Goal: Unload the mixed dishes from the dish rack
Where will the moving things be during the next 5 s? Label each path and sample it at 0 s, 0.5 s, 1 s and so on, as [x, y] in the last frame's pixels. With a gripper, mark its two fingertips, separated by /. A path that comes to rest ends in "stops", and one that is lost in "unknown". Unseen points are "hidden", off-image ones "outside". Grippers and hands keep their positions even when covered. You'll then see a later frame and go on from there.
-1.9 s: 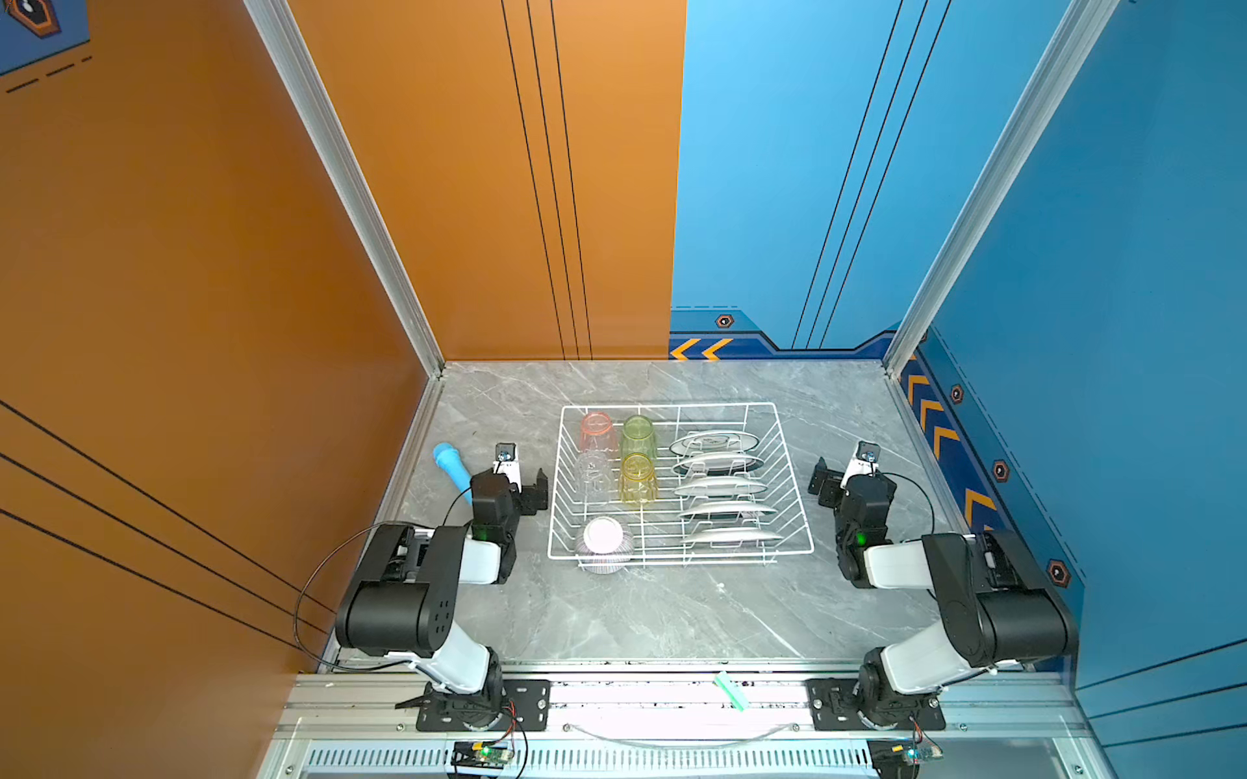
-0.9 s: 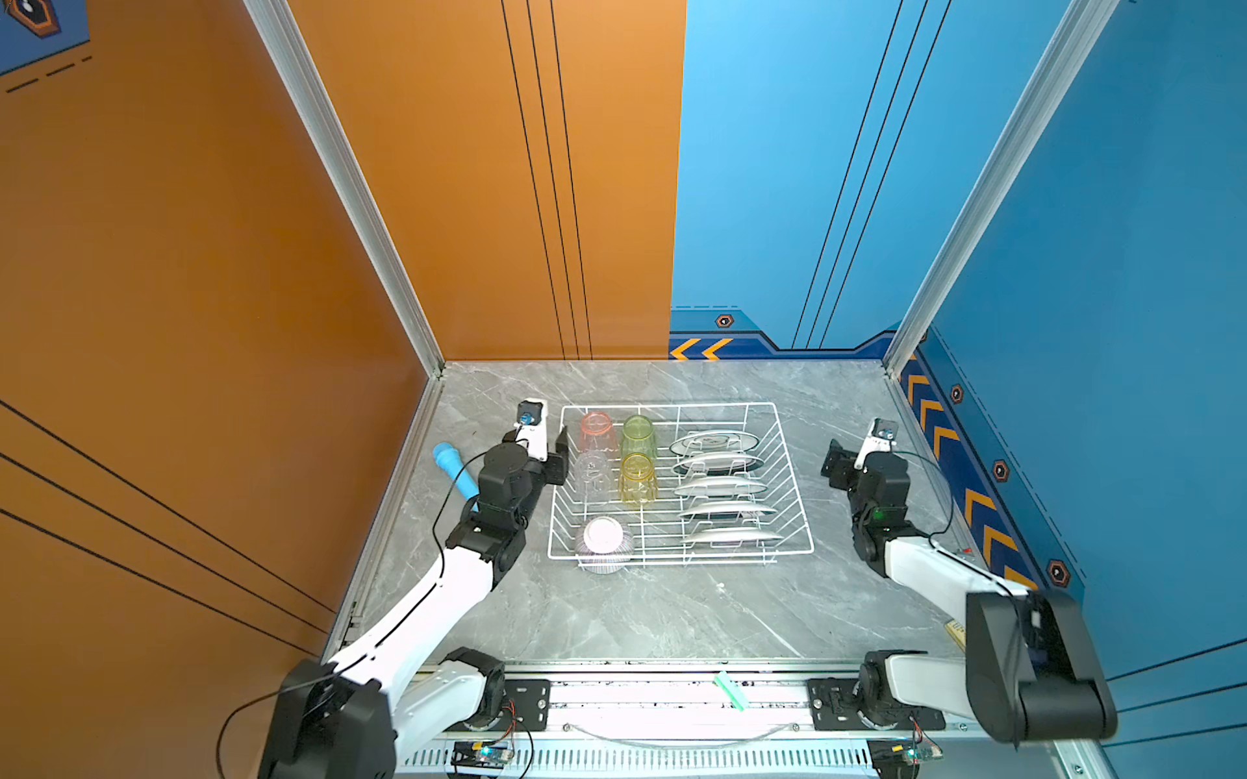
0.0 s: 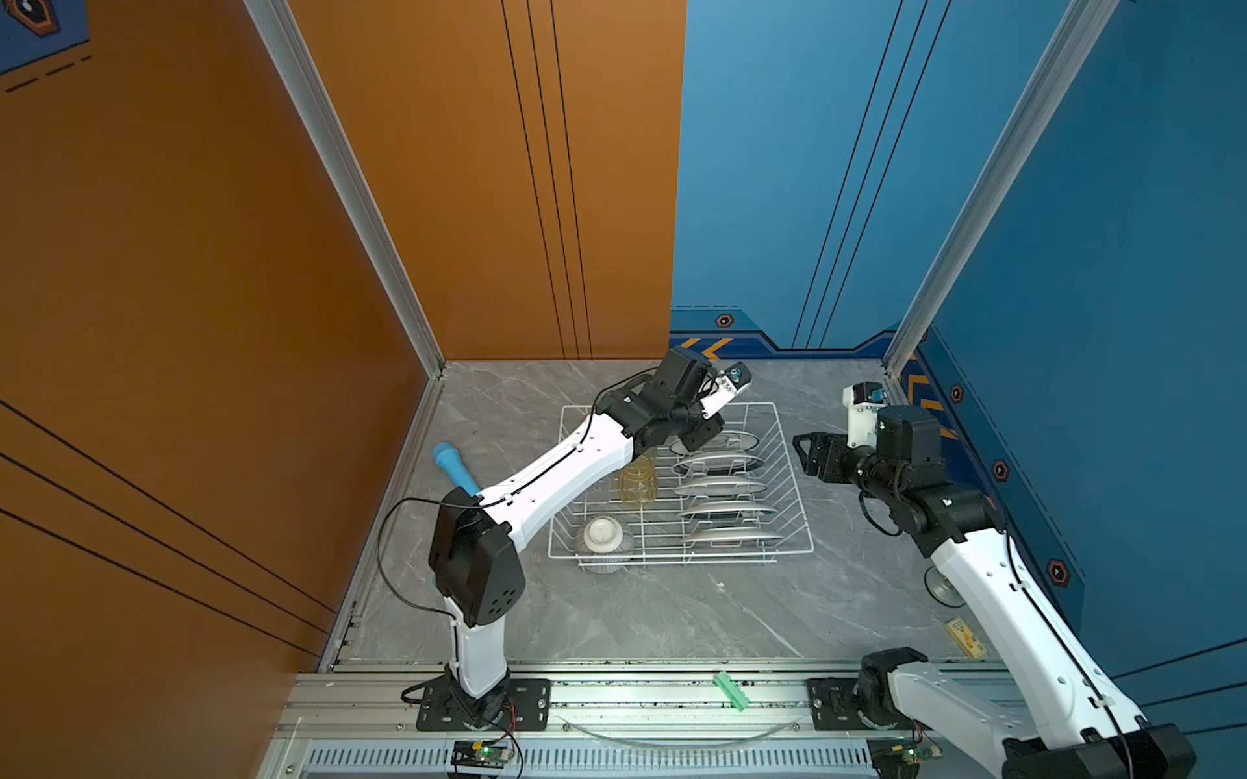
white plate with black emblem: [715, 442] [715, 442] [715, 442] [713, 439] [713, 438] [716, 410] [717, 406] [731, 403] [752, 405] [769, 409] [828, 407]
robot's left gripper: [709, 406]/[720, 422] [719, 422]/[727, 438] [719, 422]/[725, 436] [712, 423]/[714, 428] [710, 421]/[711, 423] [706, 398]/[707, 400] [672, 361]/[674, 362] [698, 410]/[699, 410] [714, 400]/[715, 400] [726, 406]/[728, 406] [679, 420]/[691, 424]
robot's right gripper: [798, 440]/[837, 443] [797, 439]/[837, 441] [797, 439]/[837, 441] [800, 438]/[840, 440] [801, 437]/[841, 439] [796, 440]/[834, 443] [786, 438]/[810, 445] [774, 433]/[786, 438] [777, 428]/[781, 432] [783, 417]/[783, 418] [848, 418]/[849, 419]

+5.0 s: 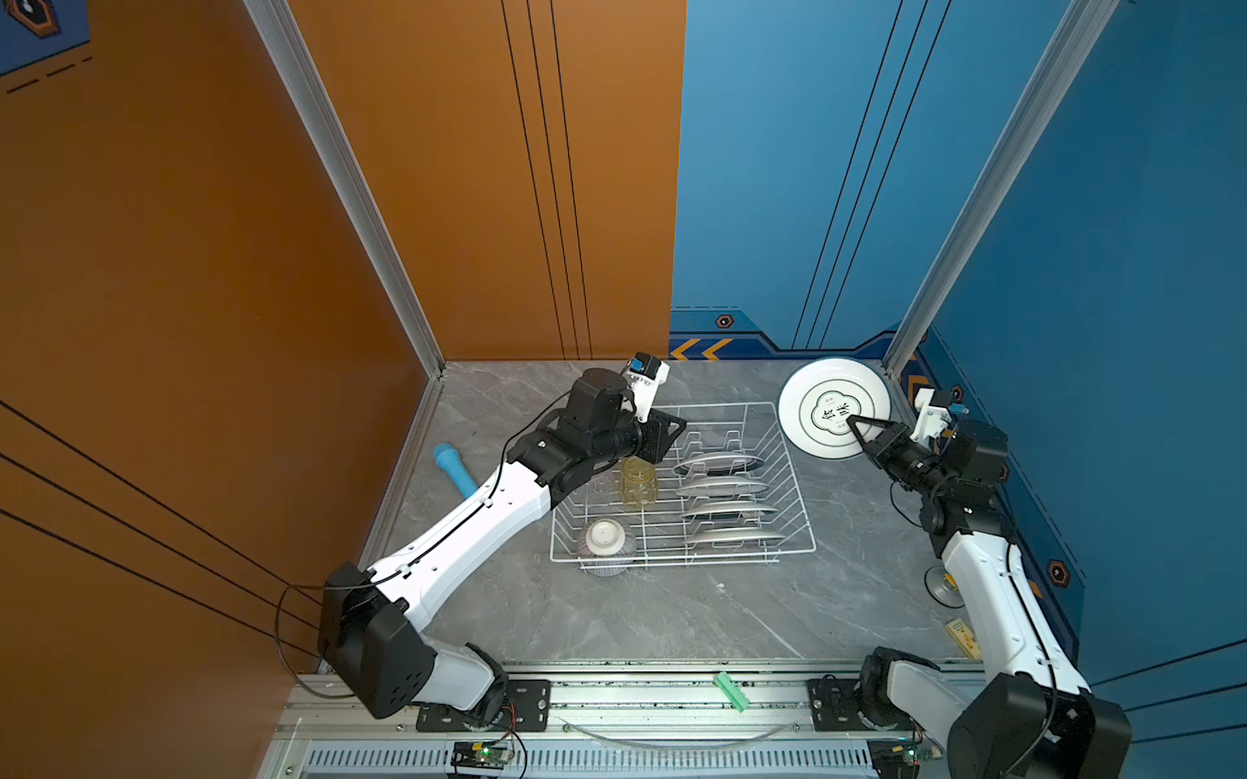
white plate with black emblem: [834, 407] [843, 458] [835, 463] [835, 471] stops
robot's left gripper: [673, 420]/[686, 425] [638, 432]/[653, 439] [643, 436]/[659, 444] [655, 443]/[670, 452] [657, 449]/[673, 459] [684, 443]/[700, 457] [708, 440]/[722, 459] [713, 440]/[723, 460] [712, 442]/[717, 454] [710, 445]/[710, 447] [708, 438]/[709, 441]
robot's right gripper: [852, 420]/[853, 421] [860, 468]/[861, 470] [849, 473]/[851, 475] [850, 482]/[857, 489] [849, 490]/[866, 506] [869, 475]/[902, 499] [835, 456]/[871, 473] stops

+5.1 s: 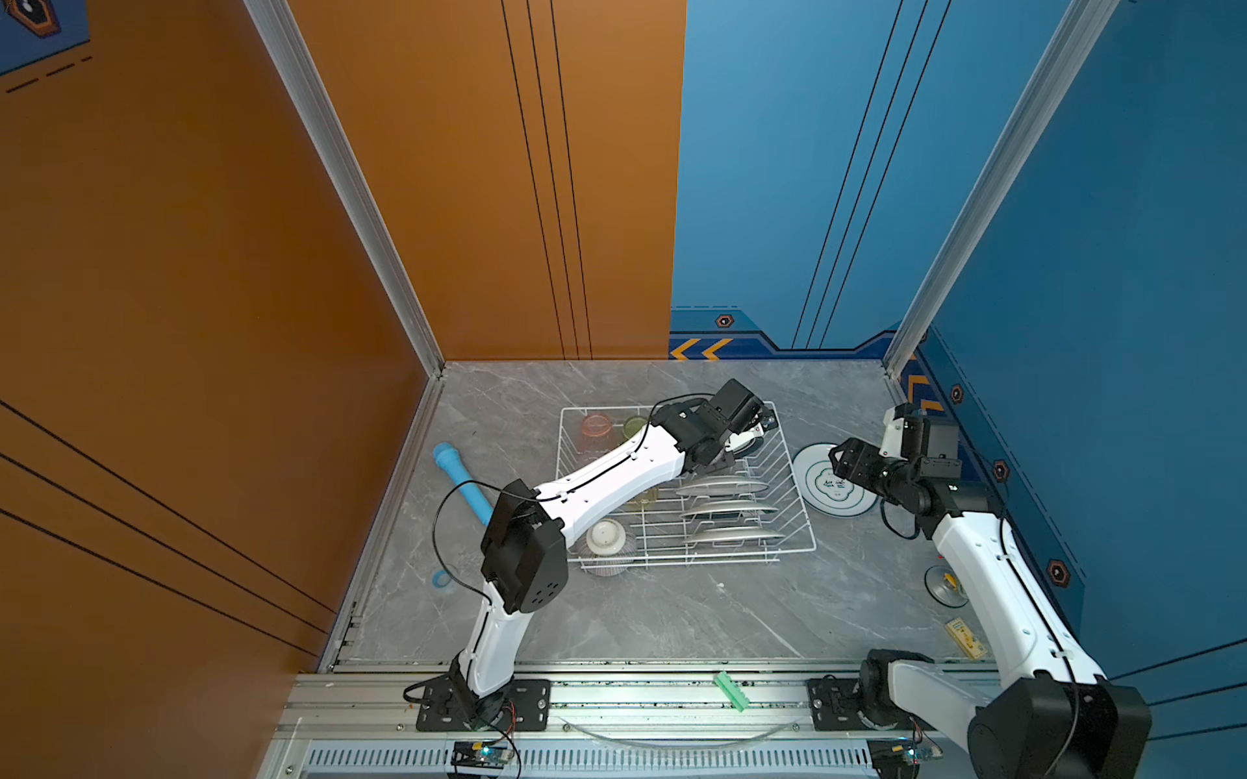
white plate with green and red rim: [719, 446] [712, 399] [721, 408] [739, 410] [758, 412] [791, 426] [828, 453] [849, 471] [846, 474] stops
robot's left gripper: [708, 435]/[709, 437] [678, 384]/[680, 386] [692, 407]/[694, 408] [722, 404]/[723, 405] [729, 409]/[732, 409] [694, 421]/[708, 427] [661, 439]/[677, 447] [661, 441]/[677, 449] [663, 445]/[679, 455] stops
robot's right gripper: [834, 454]/[870, 470] [815, 448]/[846, 461] [790, 428]/[800, 435] [789, 415]/[792, 421] [787, 414]/[788, 415] [843, 424]/[843, 425] [880, 470]/[882, 472] [872, 482]/[873, 484] [869, 484]/[870, 486] [861, 483]/[873, 499] [858, 486]/[877, 505]

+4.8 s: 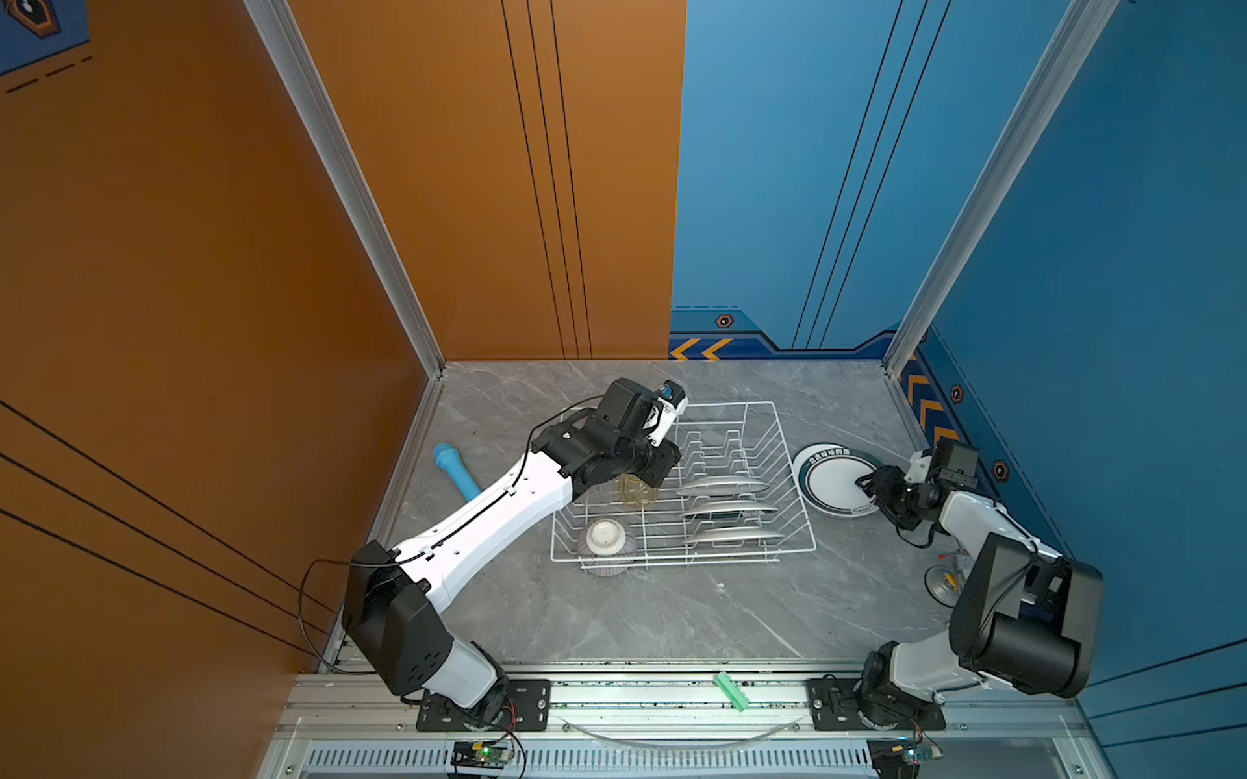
white plate with black emblem: [723, 487] [723, 487] [723, 487] [723, 487] [723, 487] [724, 482] [725, 473] [721, 452] [718, 416] [743, 418] [759, 417]
robot's left gripper: [663, 448]/[680, 459] [664, 454]/[680, 466] [683, 472]/[698, 488] [710, 472]/[721, 492] [721, 466]/[728, 482] [721, 459]/[723, 465] [717, 457]/[718, 460] [711, 433]/[712, 435] [678, 405]/[680, 406] [708, 407]/[710, 407] [723, 414]/[724, 414]
robot's right gripper: [860, 483]/[877, 502] [854, 488]/[878, 509] [856, 473]/[885, 494] [831, 459]/[863, 474] [833, 458]/[866, 473] [837, 457]/[869, 473] [839, 456]/[872, 472] [833, 457]/[864, 471] [805, 444]/[822, 451] [782, 436]/[790, 441] [784, 427]/[786, 428]

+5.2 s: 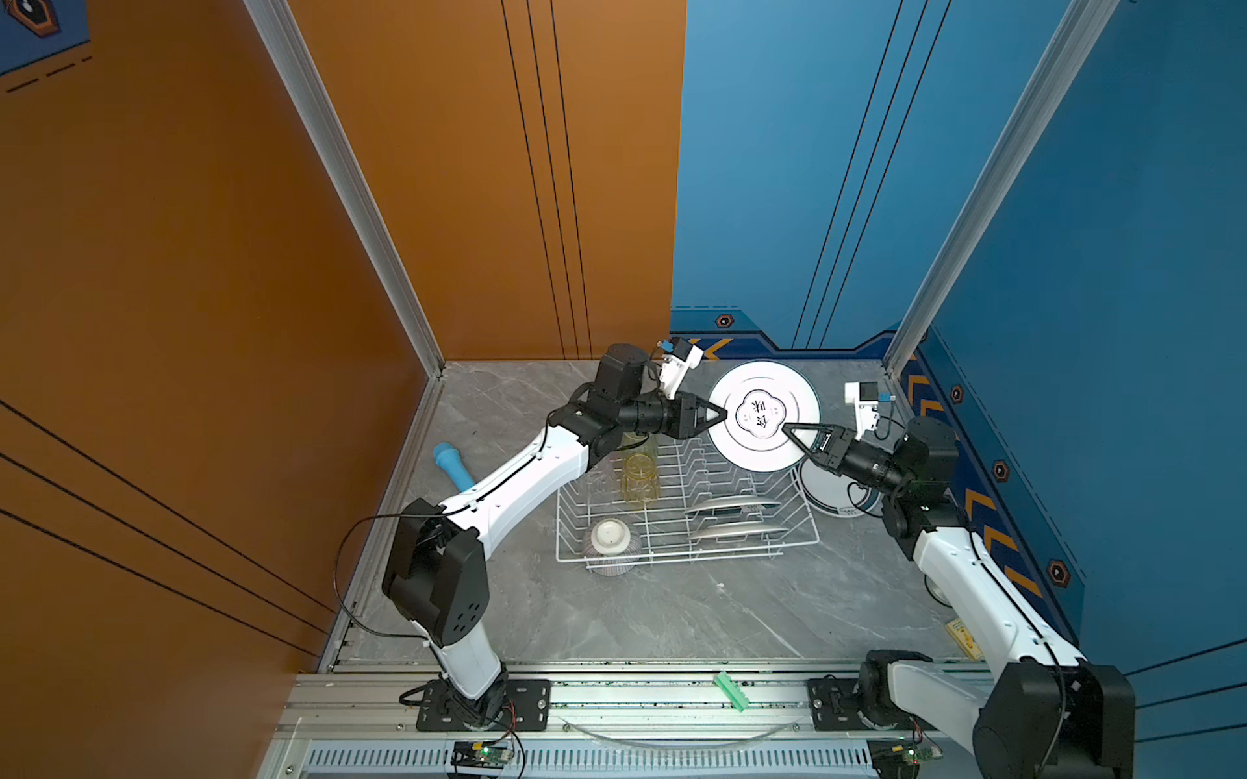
white plate with black emblem: [764, 417] [808, 439] [851, 462] [848, 467] [845, 473] stops
robot's left gripper: [721, 414]/[727, 416] [692, 435]/[703, 441] [665, 458]/[678, 465] [664, 460]/[677, 467] [662, 460]/[675, 468] [663, 462]/[675, 470] [664, 466]/[676, 475] [673, 476]/[686, 487] [727, 495]/[735, 511] [728, 497]/[734, 510] [730, 483]/[732, 489]
robot's right gripper: [786, 427]/[787, 427] [851, 435]/[851, 436] [871, 476]/[872, 478] [864, 483]/[865, 485] [859, 481]/[863, 489] [851, 486]/[867, 504] [846, 490]/[871, 511] [851, 484]/[881, 507] [819, 456]/[852, 471] stops

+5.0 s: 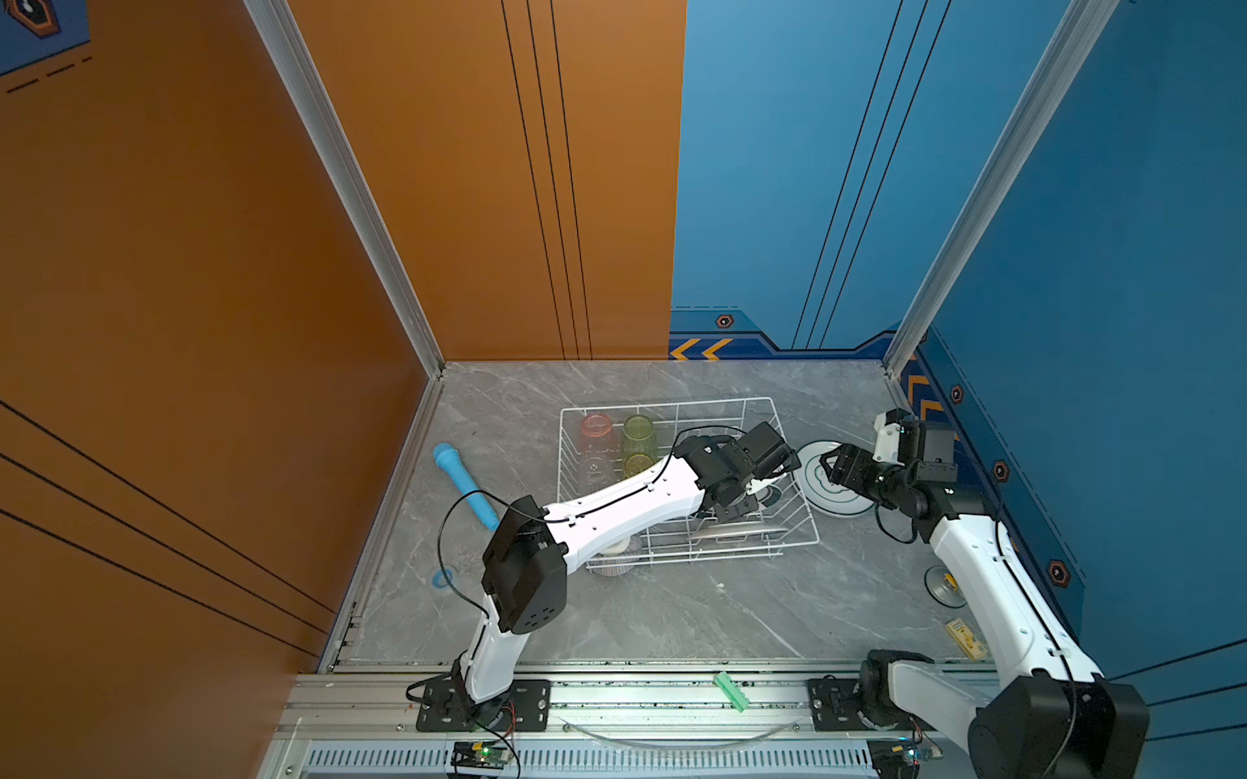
white plate with green and red rim: [735, 502] [735, 501] [727, 465] [706, 425] [745, 429] [767, 431] [790, 423] [822, 433] [856, 463] [852, 469] [850, 473]
robot's left gripper: [730, 483]/[732, 489] [726, 479]/[727, 481] [720, 452]/[721, 454] [673, 423]/[674, 424] [705, 421]/[706, 421] [720, 426]/[721, 427] [715, 425]/[726, 429] [666, 437]/[681, 443] [656, 446]/[671, 452] stops
robot's right gripper: [825, 459]/[858, 474] [827, 462]/[860, 478] [826, 459]/[858, 474] [799, 448]/[817, 457] [784, 443]/[794, 448] [779, 436]/[781, 438] [780, 436]/[781, 436] [858, 439]/[859, 441] [868, 477]/[869, 480] stops

